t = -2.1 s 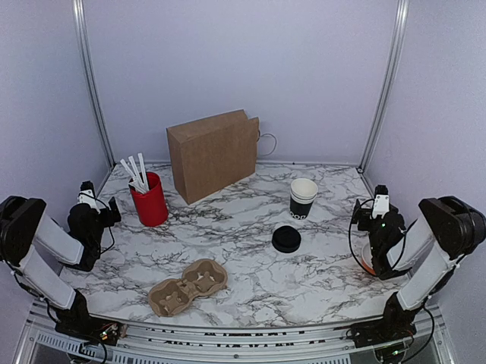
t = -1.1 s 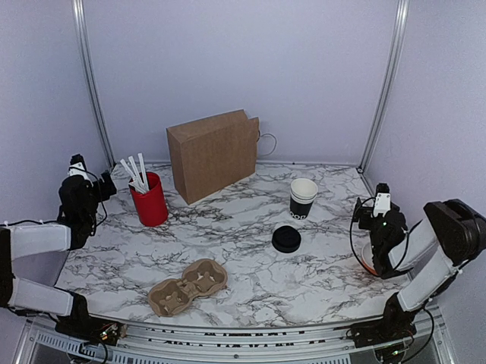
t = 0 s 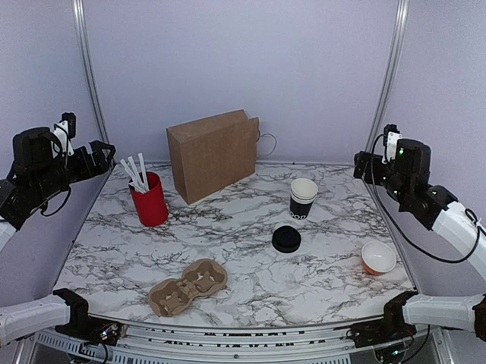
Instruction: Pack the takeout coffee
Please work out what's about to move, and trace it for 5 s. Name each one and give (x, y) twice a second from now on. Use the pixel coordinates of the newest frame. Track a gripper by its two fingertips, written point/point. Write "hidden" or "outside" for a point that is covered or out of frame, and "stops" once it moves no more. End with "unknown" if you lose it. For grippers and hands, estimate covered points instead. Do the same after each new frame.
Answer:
black paper coffee cup: (303, 197) (303, 197) (303, 197) (303, 197) (303, 197) (303, 198) (304, 184) (307, 166) (279, 179) (252, 223) (251, 235)
robot's left gripper: (88, 157)/(114, 149) (102, 176)/(127, 169) (101, 185)/(126, 178) (98, 184)/(122, 178) (98, 184)/(122, 177) (97, 184)/(121, 177) (97, 185)/(120, 177) (98, 184)/(121, 176) (99, 184)/(122, 176) (101, 188)/(123, 180) (101, 188)/(123, 180)
robot's right gripper: (355, 157)/(384, 163) (336, 176)/(364, 182) (323, 176)/(348, 183) (313, 184)/(328, 187) (313, 189)/(320, 190) (317, 189)/(317, 189) (318, 175)/(319, 175) (323, 158)/(323, 158) (286, 162)/(287, 162) (265, 220)/(265, 220) (261, 221)/(266, 221)

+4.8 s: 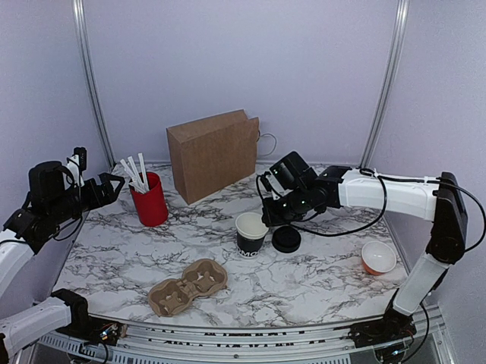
robot's right gripper: (263, 220)/(264, 220) (258, 221)/(270, 220) (263, 203)/(288, 201) (283, 221)/(313, 217) (281, 232)/(308, 227) (278, 241)/(303, 235) (277, 236)/(298, 230) (277, 237)/(297, 232) (278, 234)/(298, 228) stops

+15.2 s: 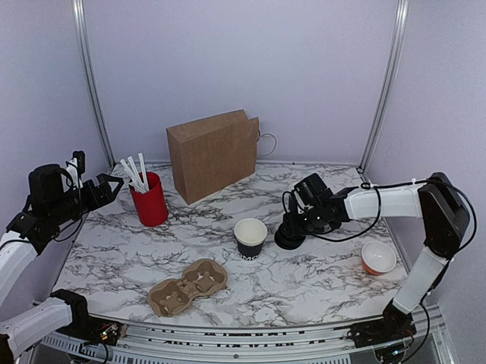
robot's left gripper: (102, 191)/(122, 181) (122, 186)/(140, 180) (129, 192)/(147, 187) (128, 199)/(147, 194) (128, 200)/(147, 195) (128, 201)/(147, 196) (128, 201)/(147, 196) (128, 201)/(148, 196) (132, 204)/(151, 198) (146, 209)/(166, 204) (146, 208)/(167, 203)
robot's right gripper: (284, 229)/(302, 228) (284, 226)/(303, 226) (285, 231)/(304, 231) (284, 230)/(305, 230) (283, 230)/(305, 230) (284, 230)/(303, 229) (283, 231)/(303, 231) (285, 229)/(303, 229) (287, 225)/(305, 226) (293, 228)/(311, 231) (291, 227)/(308, 229)

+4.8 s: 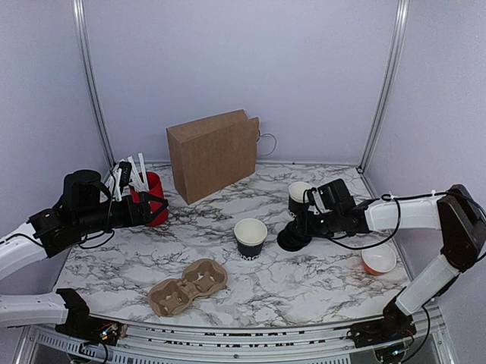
black plastic lid: (298, 232) (298, 232) (297, 232) (295, 235) (295, 235) (296, 233) (298, 230) (298, 230) (298, 229) (287, 226) (267, 218)
robot's left gripper: (147, 208)/(167, 203) (146, 208)/(167, 204) (146, 208)/(167, 205) (147, 208)/(168, 206) (147, 209)/(168, 206) (147, 209)/(168, 206) (147, 209)/(168, 206) (147, 209)/(168, 206) (147, 209)/(168, 206) (150, 211)/(172, 208) (158, 210)/(179, 206)
robot's right gripper: (292, 227)/(309, 229) (291, 226)/(309, 229) (290, 225)/(309, 228) (290, 225)/(309, 227) (290, 227)/(310, 230) (290, 228)/(308, 230) (292, 224)/(310, 226) (292, 223)/(311, 226) (292, 224)/(311, 227) (280, 223)/(300, 223) (254, 219)/(277, 214)

